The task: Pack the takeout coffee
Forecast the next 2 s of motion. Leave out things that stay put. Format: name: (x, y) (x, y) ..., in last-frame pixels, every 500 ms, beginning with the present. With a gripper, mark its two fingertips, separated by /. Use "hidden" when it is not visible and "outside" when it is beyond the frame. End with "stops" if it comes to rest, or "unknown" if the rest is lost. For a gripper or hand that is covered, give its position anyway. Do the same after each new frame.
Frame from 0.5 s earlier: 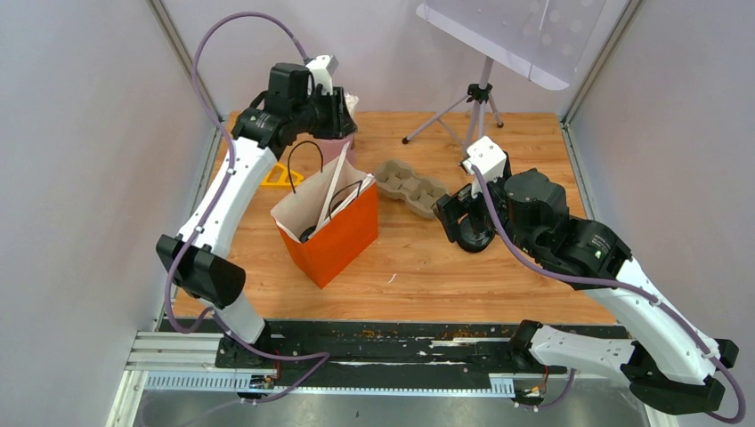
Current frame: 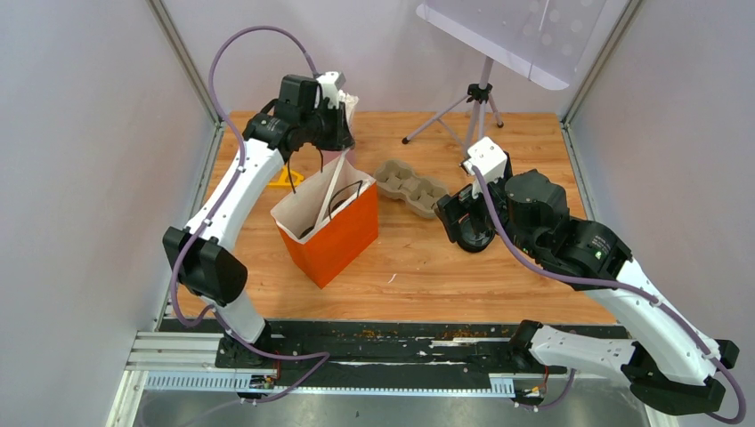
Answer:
robot's left gripper: (351, 142)/(355, 143) (353, 138)/(361, 139) (314, 112)/(347, 117) (252, 190)/(288, 199) (245, 221)/(281, 228)
robot's right gripper: (437, 210)/(474, 182) (436, 209)/(473, 182) (424, 209)/(462, 185) (428, 206)/(468, 195) (439, 208)/(480, 200)

